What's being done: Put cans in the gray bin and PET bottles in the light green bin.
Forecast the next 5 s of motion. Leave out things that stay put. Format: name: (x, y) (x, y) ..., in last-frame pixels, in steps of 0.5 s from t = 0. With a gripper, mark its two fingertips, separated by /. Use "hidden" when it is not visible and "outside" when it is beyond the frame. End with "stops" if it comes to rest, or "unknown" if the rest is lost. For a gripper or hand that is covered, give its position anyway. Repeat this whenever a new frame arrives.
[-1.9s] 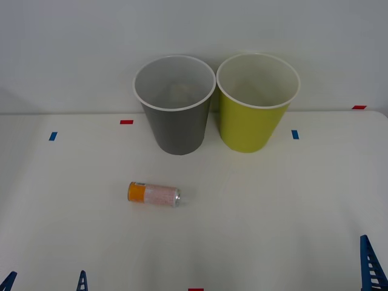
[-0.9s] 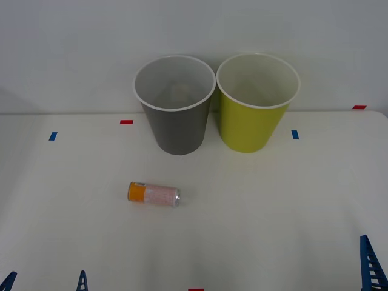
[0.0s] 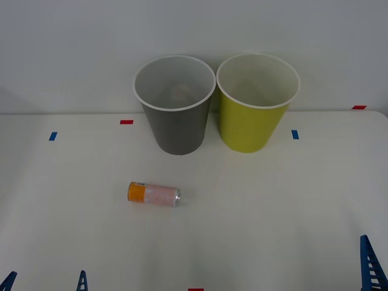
robot's left gripper: (80, 274)/(16, 275) (80, 274)/(16, 275) (80, 274)/(16, 275) (80, 277)/(18, 274) (86, 269)/(35, 253) (103, 262)/(64, 232) (127, 248)/(97, 212) (140, 239)/(118, 199) (148, 225)/(137, 184) (149, 214)/(146, 176) (146, 216)/(143, 176)

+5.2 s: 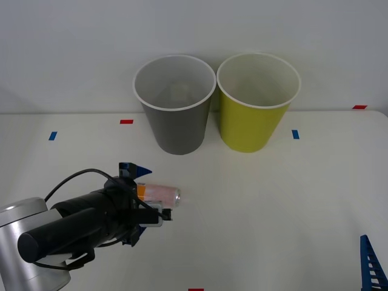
orange and pink can: (154, 194) (154, 194) (154, 194) (154, 194) (154, 194) (155, 195) (153, 198) (145, 198) (133, 176) (109, 149) (87, 96)
robot's left gripper: (151, 215)/(150, 175) (161, 216)/(164, 175) (161, 213)/(166, 174) (164, 217)/(170, 179) (163, 212)/(169, 176) (166, 205)/(169, 190) (167, 204)/(167, 203) (158, 198)/(158, 197) (146, 169)/(146, 169) (125, 139)/(124, 138) (101, 84)/(100, 83)

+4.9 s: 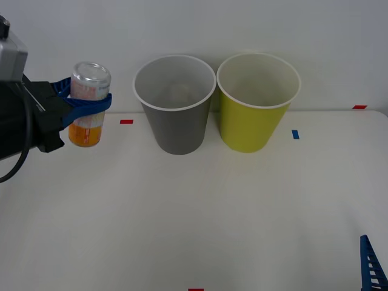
orange and pink can: (89, 104) (79, 45) (127, 24) (167, 25) (183, 28) (181, 31) (173, 91) hidden hidden hidden hidden
robot's left gripper: (105, 92)/(104, 91) (90, 27)/(89, 26) (135, 1)/(134, 1) (174, 7)/(173, 7) (193, 16)/(192, 16) (190, 18)/(183, 16) (203, 24)/(166, 11) (199, 31)/(160, 18) (176, 54)/(136, 38) (144, 82)/(103, 68) (116, 113)/(73, 103)

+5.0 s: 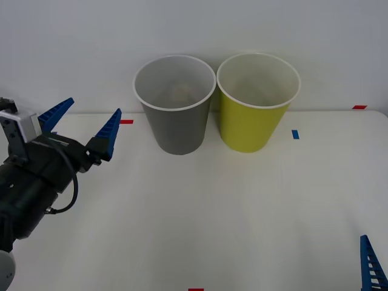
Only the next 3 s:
robot's left gripper: (116, 113)/(73, 103) (95, 144)/(48, 137) (78, 183)/(24, 178) (74, 221)/(16, 218) (67, 242)/(7, 240) stops

